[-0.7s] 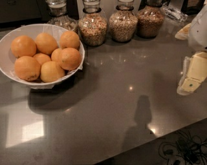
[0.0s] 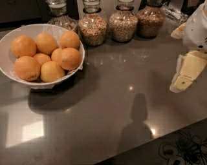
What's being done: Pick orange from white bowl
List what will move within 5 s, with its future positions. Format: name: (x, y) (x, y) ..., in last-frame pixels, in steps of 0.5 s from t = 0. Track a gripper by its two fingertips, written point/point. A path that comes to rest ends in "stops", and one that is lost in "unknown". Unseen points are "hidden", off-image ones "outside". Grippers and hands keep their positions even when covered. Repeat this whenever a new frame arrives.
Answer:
robot gripper with cream fingers: (174, 90)/(171, 35) (156, 82)/(156, 29) (138, 74)/(140, 23) (118, 69)/(123, 19) (96, 70)/(104, 22) (81, 71)/(91, 24) (76, 73)/(87, 29) (71, 74)/(82, 32) (68, 72)/(80, 34) (66, 72)/(77, 36) (64, 72)/(75, 38)

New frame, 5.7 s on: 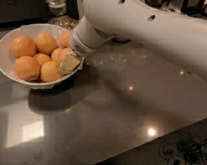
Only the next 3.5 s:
orange: (70, 59) (69, 59) (69, 58) (69, 58) (69, 57) (68, 56) (71, 46) (69, 43)
robot gripper with cream fingers: (61, 72)/(72, 41) (61, 72)/(71, 43) (60, 72)/(69, 45) (60, 72)/(69, 46) (60, 70)/(69, 45) (60, 68)/(69, 45) (64, 58)/(73, 34) (66, 56)/(69, 32)

